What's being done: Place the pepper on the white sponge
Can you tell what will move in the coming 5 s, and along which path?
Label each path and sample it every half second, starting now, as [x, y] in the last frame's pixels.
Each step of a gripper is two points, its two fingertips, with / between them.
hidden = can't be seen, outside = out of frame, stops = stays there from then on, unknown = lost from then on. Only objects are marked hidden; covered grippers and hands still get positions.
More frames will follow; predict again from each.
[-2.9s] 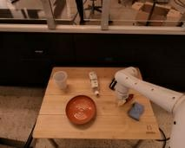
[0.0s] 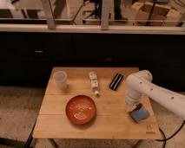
red pepper: [137, 108] hidden hidden hidden [145, 100] [150, 103] [150, 106] [148, 108] [147, 109] hidden hidden
robot's right gripper: [127, 111]/[126, 109] [126, 109]/[125, 107] [127, 107]/[126, 105] [131, 103]/[130, 101] [137, 102]/[136, 100] [143, 104]/[143, 102] [146, 107]/[145, 105] [144, 109]/[143, 107] [142, 109]/[141, 107] [140, 111]/[139, 109] [139, 113]/[138, 110]

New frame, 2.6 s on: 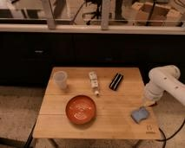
red pepper: [151, 104] [149, 106] [147, 109] hidden hidden hidden hidden hidden hidden hidden hidden
robot's right gripper: [144, 105]/[144, 103] [146, 108]/[145, 106] [144, 109]/[143, 107] [141, 110]/[140, 108] [140, 111]/[139, 109] [139, 113]/[138, 111] [139, 114]/[138, 112] [138, 115]/[137, 113] [139, 118]/[135, 110] [138, 117]/[135, 111] [137, 117]/[134, 111]

